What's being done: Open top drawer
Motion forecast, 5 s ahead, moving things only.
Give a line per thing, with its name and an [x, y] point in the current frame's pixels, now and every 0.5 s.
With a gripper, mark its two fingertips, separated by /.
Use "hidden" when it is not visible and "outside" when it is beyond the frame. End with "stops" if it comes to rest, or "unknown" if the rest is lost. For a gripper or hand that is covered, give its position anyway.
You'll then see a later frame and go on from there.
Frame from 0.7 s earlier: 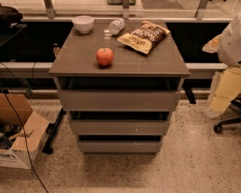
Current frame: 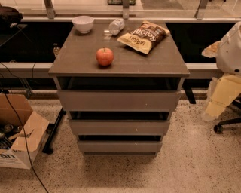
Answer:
robot gripper with yellow fingers: [207, 118]/[203, 54] [197, 120]/[192, 62] [188, 121]/[181, 71] [185, 123]/[180, 73] [170, 121]/[173, 74] [154, 118]/[165, 74] [150, 118]/[163, 79] [147, 117]/[160, 83] [145, 114]/[157, 84] [145, 113]/[155, 84] [147, 112]/[155, 88]

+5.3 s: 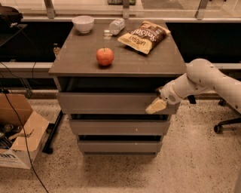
gray top drawer: [119, 96] [118, 99] [118, 99] [119, 99] [119, 99] [119, 99] [119, 100] [119, 102] [119, 103] [119, 103] [119, 106]
robot gripper with yellow fingers: [148, 111]/[156, 91] [150, 106]/[153, 95] [150, 108]/[154, 95] [150, 114]/[155, 93] [149, 119]/[157, 91] [148, 120]/[158, 93] [148, 115]/[155, 96] [149, 117]/[154, 100] [148, 122]/[155, 98] [151, 126]/[157, 98] [153, 129]/[157, 105]

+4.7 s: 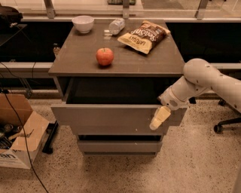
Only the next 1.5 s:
gray top drawer: [119, 103] [118, 108] [118, 113] [118, 116]
robot gripper with yellow fingers: [152, 127]/[157, 98] [154, 130]/[157, 108] [156, 133]/[156, 118] [157, 135]/[156, 125]

